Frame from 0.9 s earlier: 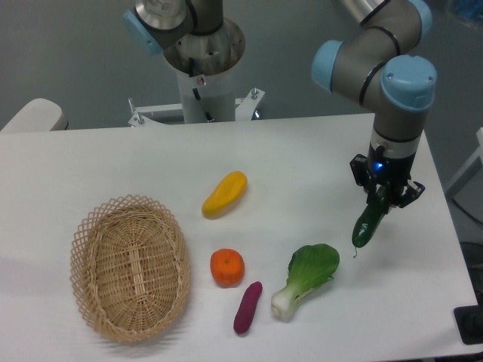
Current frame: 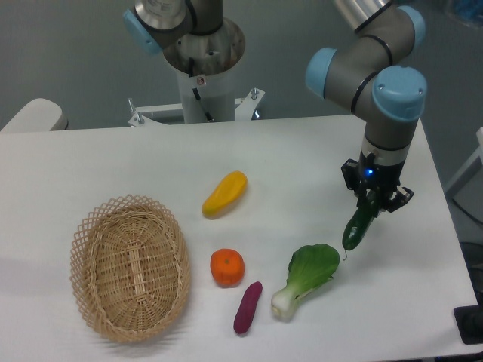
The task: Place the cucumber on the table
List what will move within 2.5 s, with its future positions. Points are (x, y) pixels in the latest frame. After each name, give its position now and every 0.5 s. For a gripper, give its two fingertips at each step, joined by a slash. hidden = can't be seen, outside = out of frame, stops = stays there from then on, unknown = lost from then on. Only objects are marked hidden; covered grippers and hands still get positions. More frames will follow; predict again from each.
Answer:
green cucumber: (363, 218) (334, 217) (287, 216) (274, 221) (269, 223) (269, 222)
gripper: (373, 212)/(365, 207) (348, 212)/(340, 208) (293, 206)/(285, 203) (277, 213)/(267, 208) (298, 223)/(264, 208) (331, 231)/(289, 216)

